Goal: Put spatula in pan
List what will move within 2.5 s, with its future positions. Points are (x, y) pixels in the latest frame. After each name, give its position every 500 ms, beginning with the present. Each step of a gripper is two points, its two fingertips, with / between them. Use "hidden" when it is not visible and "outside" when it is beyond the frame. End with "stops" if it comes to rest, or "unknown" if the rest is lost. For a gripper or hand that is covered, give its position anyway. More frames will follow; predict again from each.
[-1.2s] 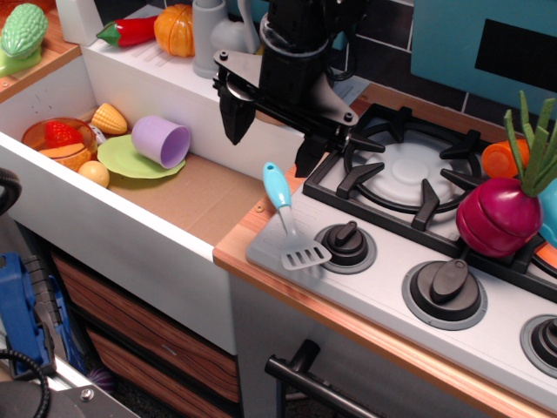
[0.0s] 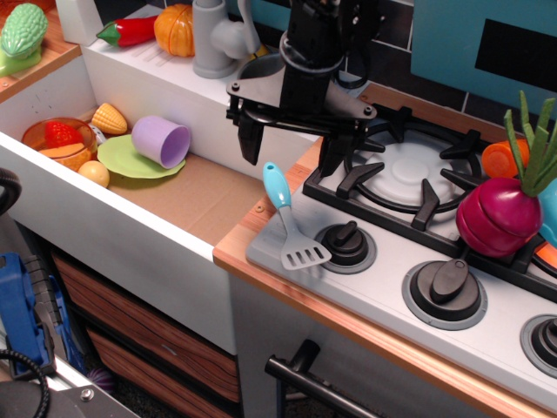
grey spatula with blue handle: (292, 222) (292, 222) (287, 218) (276, 209) (275, 200) (253, 179)
black robot gripper: (252, 163)/(326, 175) (250, 178)/(322, 189) (252, 194)/(317, 200) (259, 211)/(309, 210) (268, 208)/(294, 207) (250, 188)/(266, 190)

